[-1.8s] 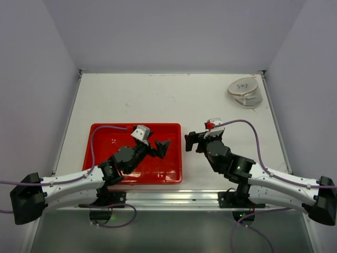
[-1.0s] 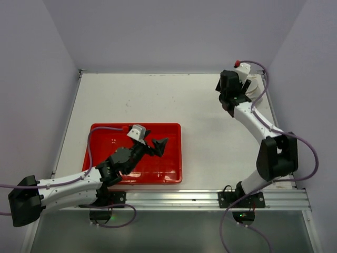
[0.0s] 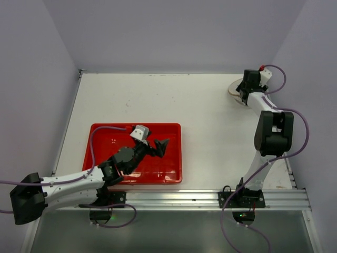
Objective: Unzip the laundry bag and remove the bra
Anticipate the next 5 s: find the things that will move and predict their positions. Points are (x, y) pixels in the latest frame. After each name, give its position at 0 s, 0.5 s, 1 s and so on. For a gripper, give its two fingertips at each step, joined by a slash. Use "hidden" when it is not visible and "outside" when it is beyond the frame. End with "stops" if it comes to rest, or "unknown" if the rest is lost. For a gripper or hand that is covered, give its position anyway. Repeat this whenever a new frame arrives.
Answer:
white mesh laundry bag: (245, 93) (243, 92) (234, 109) (226, 111) (219, 114) (215, 115) (213, 115) (205, 117) stops
robot's left gripper: (152, 131)/(168, 139) (152, 131)/(168, 139) (165, 122)/(181, 126) (184, 131)/(197, 129) (201, 125)/(213, 121) (202, 121)/(212, 116) (207, 123)/(213, 118) (207, 116)/(207, 116) (204, 117)/(204, 117) stops
robot's right gripper: (244, 90)/(254, 97) (245, 96)/(247, 98) (235, 108)/(236, 109) (226, 108)/(226, 109) (224, 109)/(224, 109) (220, 112)/(220, 113) (217, 114)/(217, 114) (215, 117)/(218, 120) (218, 124)/(222, 125) (210, 123)/(214, 123) (209, 125)/(213, 125)

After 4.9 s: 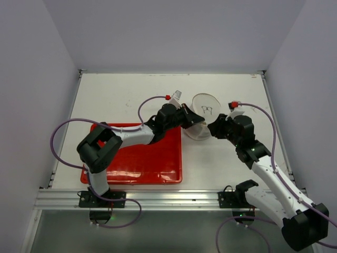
robot's left gripper: (203, 119)/(203, 119) (201, 120)/(201, 120) (198, 121)/(198, 121) (197, 121)/(197, 121) (197, 120)/(197, 120) (197, 120)/(197, 120) (197, 120)/(197, 120) (197, 120)/(197, 120) (197, 120)/(197, 120) (194, 117)/(194, 117) (191, 108)/(201, 105)

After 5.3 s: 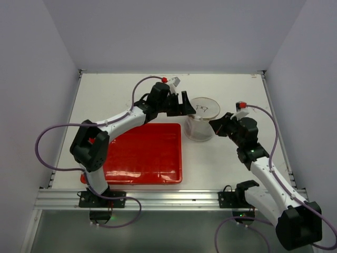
white mesh laundry bag: (201, 119) (201, 121) (201, 122) (202, 122) (201, 124) (200, 127) (201, 127) (204, 126) (204, 125) (202, 125) (200, 125)
robot's left gripper: (183, 113)/(195, 112) (190, 112)/(201, 122) (191, 108)/(198, 123) (198, 111)/(201, 126) (202, 121)/(202, 121) (198, 123)/(198, 123) (200, 115)/(200, 115) (196, 100)/(205, 114) (194, 94)/(198, 97) (197, 109)/(202, 105) (191, 121)/(202, 114)
robot's right gripper: (210, 121)/(210, 121) (209, 122)/(209, 123) (208, 123)/(208, 123) (207, 123)/(207, 123) (208, 123)/(209, 123) (217, 123)/(217, 123) (221, 120)/(221, 120) (216, 123)/(216, 123) (213, 123)/(214, 123) (211, 123)/(211, 123) (209, 121)/(209, 121)

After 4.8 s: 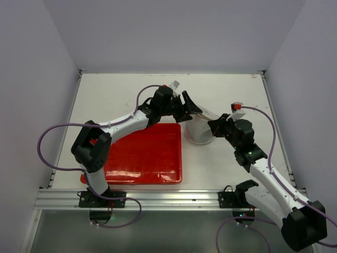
white mesh laundry bag: (201, 125) (199, 124) (199, 121) (201, 113) (205, 113) (203, 113) (202, 113) (202, 114) (201, 113) (205, 111) (209, 113)
robot's left gripper: (193, 118)/(202, 112) (196, 119)/(206, 113) (202, 115)/(202, 115) (192, 108)/(192, 108) (192, 110)/(196, 107) (190, 111)/(199, 106) (195, 119)/(205, 114) (199, 118)/(202, 116) (198, 112)/(198, 112) (198, 113)/(198, 113) (190, 114)/(200, 109)
robot's right gripper: (209, 121)/(209, 121) (206, 122)/(206, 122) (206, 122)/(207, 122) (213, 122)/(213, 122) (216, 122)/(217, 122) (208, 125)/(208, 125) (206, 122)/(206, 122) (203, 121)/(203, 121) (208, 121)/(208, 121) (218, 122)/(218, 122) (214, 122)/(214, 122)

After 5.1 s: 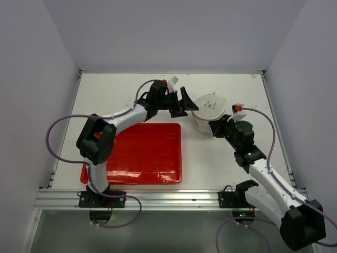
white mesh laundry bag: (209, 114) (209, 116) (209, 116) (209, 116) (208, 115) (207, 115) (205, 117) (204, 119) (203, 121) (208, 117) (205, 118)
robot's left gripper: (188, 114)/(198, 109) (197, 118)/(206, 114) (198, 118)/(205, 114) (201, 117)/(201, 117) (194, 111)/(194, 111) (192, 108)/(192, 108) (185, 111)/(193, 106) (192, 116)/(201, 111) (195, 120)/(203, 114) (201, 116)/(201, 116) (196, 117)/(196, 117)
robot's right gripper: (210, 122)/(210, 122) (204, 120)/(204, 120) (204, 120)/(204, 120) (205, 122)/(205, 122) (212, 123)/(212, 123) (216, 122)/(216, 122) (206, 120)/(207, 120) (203, 117)/(204, 117) (203, 119)/(203, 119) (204, 122)/(204, 122) (211, 126)/(211, 126)

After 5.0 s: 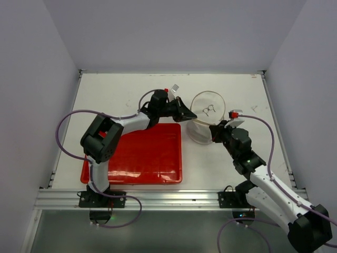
white mesh laundry bag: (205, 118) (204, 117) (202, 120) (202, 124) (203, 126) (204, 129) stops
robot's left gripper: (196, 117)/(196, 117) (195, 117)/(195, 117) (192, 118)/(197, 114) (183, 109)/(191, 105) (178, 113)/(187, 111) (184, 112)/(193, 112) (188, 118)/(196, 118) (185, 119)/(194, 119) (182, 114)/(191, 114) stops
robot's right gripper: (211, 126)/(211, 126) (213, 124)/(214, 124) (215, 121)/(215, 121) (212, 125)/(213, 125) (210, 129)/(218, 129) (212, 122)/(221, 123) (209, 118)/(218, 119) (207, 111)/(216, 111) (205, 117)/(215, 116) (207, 121)/(216, 119) (213, 118)/(213, 118)

